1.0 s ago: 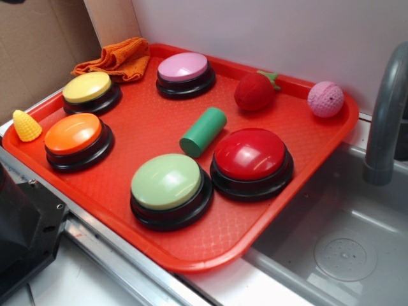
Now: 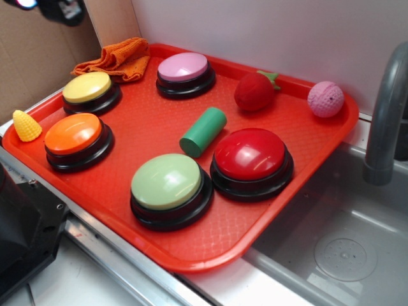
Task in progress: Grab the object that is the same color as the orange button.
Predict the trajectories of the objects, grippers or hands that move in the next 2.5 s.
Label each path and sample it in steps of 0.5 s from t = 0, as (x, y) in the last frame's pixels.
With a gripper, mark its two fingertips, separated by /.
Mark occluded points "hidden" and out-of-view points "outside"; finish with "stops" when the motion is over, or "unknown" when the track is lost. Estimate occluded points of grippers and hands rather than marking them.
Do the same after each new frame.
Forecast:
robot's right gripper: (37, 11)/(74, 22) (69, 26)/(105, 36) (91, 40)/(124, 49) (105, 58)/(136, 68) (113, 64)/(134, 70) (113, 62)/(123, 65)

